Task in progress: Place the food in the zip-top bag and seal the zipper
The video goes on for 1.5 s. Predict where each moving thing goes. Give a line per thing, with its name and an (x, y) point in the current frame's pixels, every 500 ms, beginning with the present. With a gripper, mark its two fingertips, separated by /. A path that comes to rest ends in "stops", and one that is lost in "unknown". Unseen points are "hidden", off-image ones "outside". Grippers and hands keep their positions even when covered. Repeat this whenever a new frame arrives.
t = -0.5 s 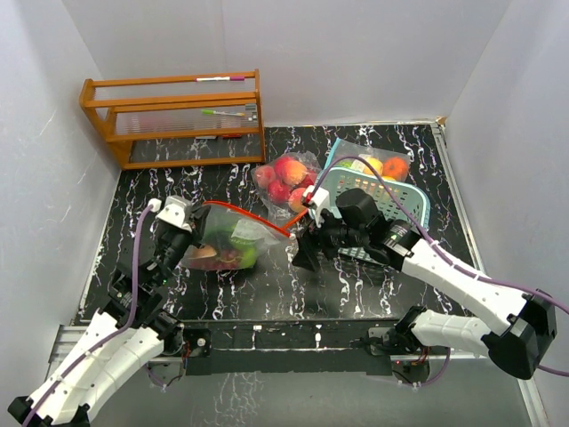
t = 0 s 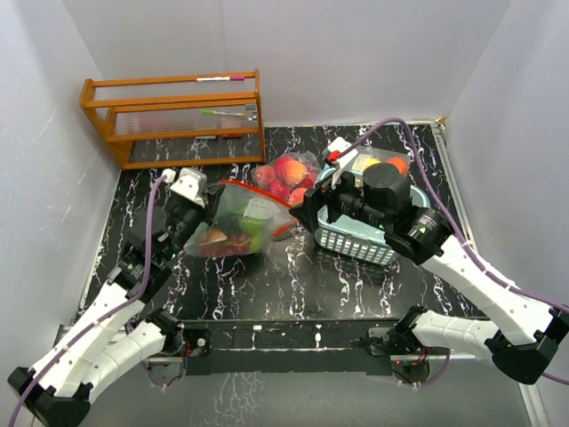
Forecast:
clear zip-top bag with red zipper holding mixed food: (240, 222) (251, 207) (247, 212) (244, 216)
robot's left gripper: (223, 182)/(223, 182) (219, 175)/(251, 182) (194, 178)/(229, 183) (186, 191)/(222, 196)
robot's right gripper: (289, 208)/(315, 185) (305, 214)/(333, 194) (308, 206)/(341, 202) (313, 197)/(348, 201)

